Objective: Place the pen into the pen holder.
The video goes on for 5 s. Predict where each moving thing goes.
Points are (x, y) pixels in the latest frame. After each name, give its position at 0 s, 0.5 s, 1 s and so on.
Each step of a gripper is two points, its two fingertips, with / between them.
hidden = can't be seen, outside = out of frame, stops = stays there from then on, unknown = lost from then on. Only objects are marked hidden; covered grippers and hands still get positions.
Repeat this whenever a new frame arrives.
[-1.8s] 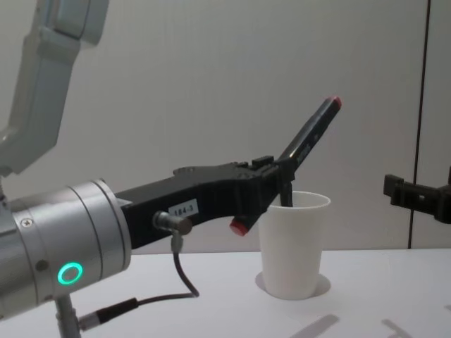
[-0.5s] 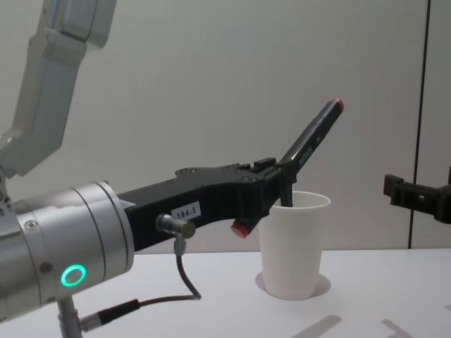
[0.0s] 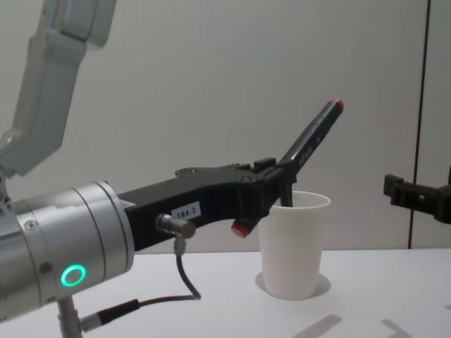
right gripper: (389, 185)/(450, 175) (389, 185)/(450, 175) (389, 185)/(450, 175) (389, 185)/(450, 175) (389, 185)/(450, 175) (388, 185)/(450, 175) (380, 179)/(443, 167) (362, 167)/(423, 149) (355, 161)/(415, 140) (353, 160)/(413, 139) (355, 156)/(413, 136)

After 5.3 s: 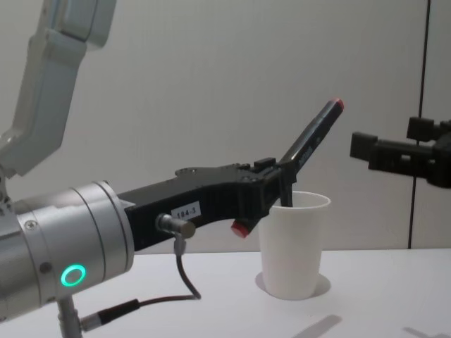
right gripper: (356, 145)/(413, 128) (362, 111)/(416, 113) (367, 98)/(409, 126) (364, 98)/(401, 138) (343, 100)/(377, 141) (320, 108)/(356, 149) (300, 115)/(336, 156) (287, 110)/(319, 159) (277, 104)/(307, 160) (273, 99)/(306, 159) (273, 98)/(306, 159)

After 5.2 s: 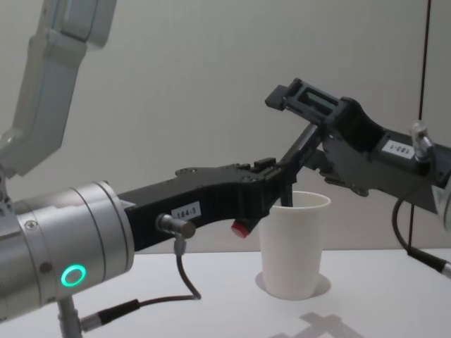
black marker pen with red ends: (290, 166) (290, 166) (290, 166) (290, 167) (290, 167) (295, 176) (295, 175) (308, 159) (325, 139) (342, 118) (323, 111)
left gripper: (292, 168)/(272, 165) (292, 168)/(272, 165) (292, 168)/(272, 165) (292, 169)/(272, 166) (292, 169)/(272, 166) (297, 169)/(268, 165) (314, 173)/(254, 165) (319, 173)/(250, 165) stops
right gripper: (273, 97)/(306, 158) (280, 104)/(309, 155) (289, 116)/(307, 147) (292, 121)/(305, 143) (294, 123)/(305, 141) (296, 125)/(307, 142) (295, 125)/(306, 142) (306, 111)/(318, 124) (319, 95)/(334, 103) (333, 78)/(350, 81) (311, 73)/(327, 75)

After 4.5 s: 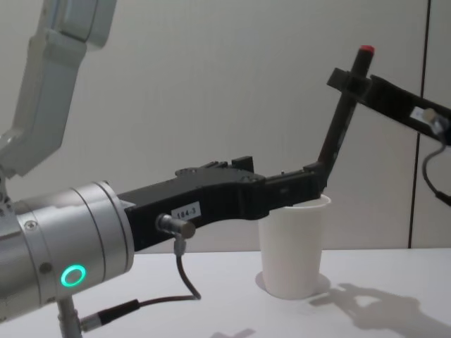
black marker pen with red ends: (342, 118) (323, 111) (306, 125) (295, 152) (278, 223) stops
left gripper: (321, 174)/(247, 165) (321, 174)/(247, 165) (321, 174)/(247, 165) (321, 174)/(247, 165) (321, 174)/(247, 165) (321, 174)/(247, 165) (317, 175)/(244, 165) (293, 178)/(222, 165) (251, 177)/(182, 158) (226, 172)/(159, 150) (224, 171)/(157, 149)
right gripper: (333, 78)/(350, 81) (311, 73)/(327, 75) (290, 89)/(306, 88) (278, 115)/(293, 115) (265, 127)/(295, 122) (266, 125)/(310, 117) (286, 114)/(334, 109) (309, 123)/(361, 118) (338, 148)/(394, 142) (369, 172)/(431, 163) (387, 184)/(450, 174)

